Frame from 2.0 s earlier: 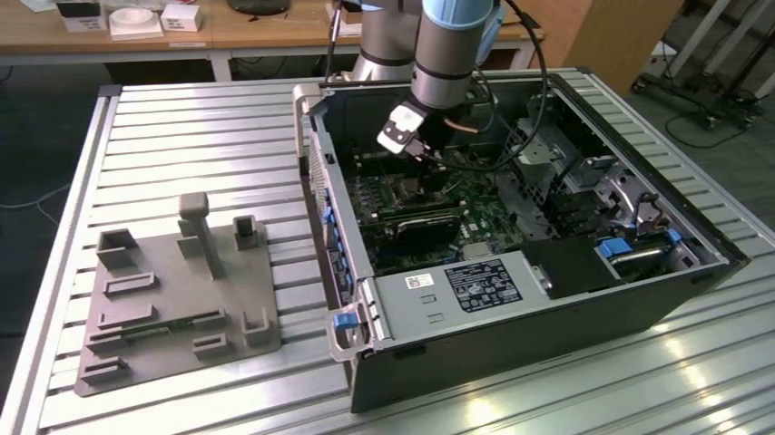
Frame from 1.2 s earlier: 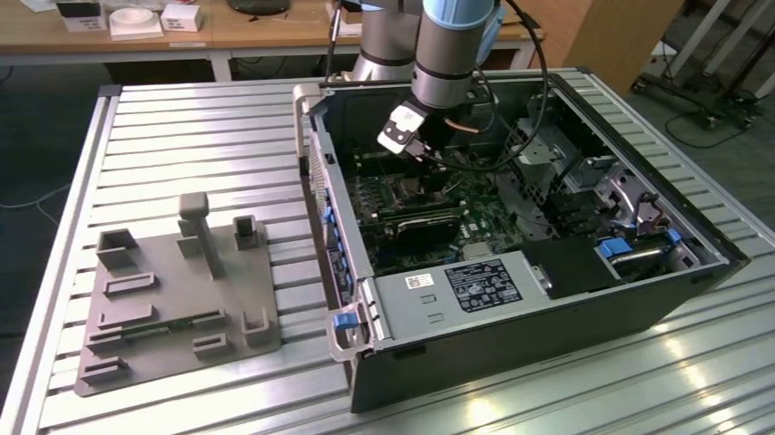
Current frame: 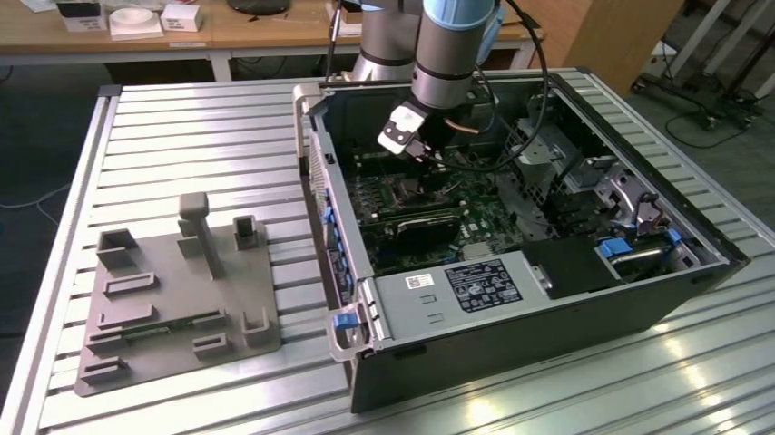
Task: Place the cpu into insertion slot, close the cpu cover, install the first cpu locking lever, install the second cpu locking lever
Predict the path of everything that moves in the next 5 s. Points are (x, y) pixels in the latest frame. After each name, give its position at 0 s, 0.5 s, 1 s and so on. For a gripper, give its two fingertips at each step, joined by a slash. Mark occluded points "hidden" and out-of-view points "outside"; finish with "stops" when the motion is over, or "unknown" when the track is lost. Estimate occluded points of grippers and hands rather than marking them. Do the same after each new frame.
gripper: (422, 201)/(413, 183) (422, 202)/(413, 183) (422, 202)/(413, 183) (423, 203)/(413, 181) (423, 203)/(413, 181) (423, 201)/(413, 180) (424, 199)/(414, 178) (425, 196)/(414, 175) (424, 192)/(416, 176) (423, 188)/(418, 178) (421, 182)/(420, 181)

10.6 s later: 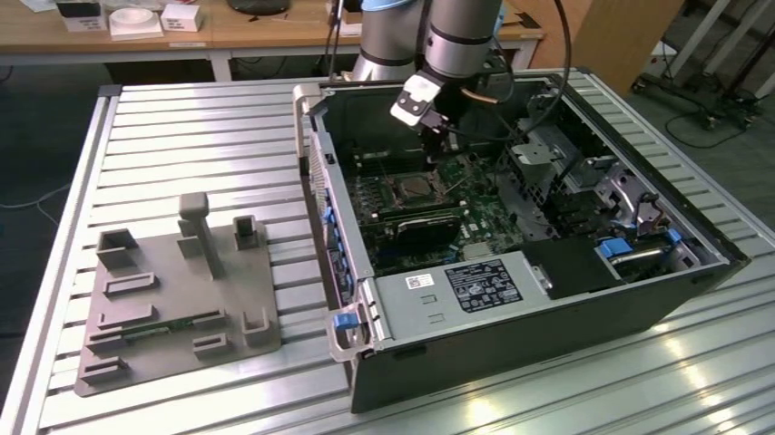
gripper: (428, 174)/(428, 173) (429, 172)/(429, 171) (432, 171)/(432, 171) (437, 171)/(437, 171) (437, 168)/(437, 168) (439, 162)/(439, 162) (441, 160)/(441, 160) (446, 160)/(446, 160) (452, 159)/(452, 159) stops

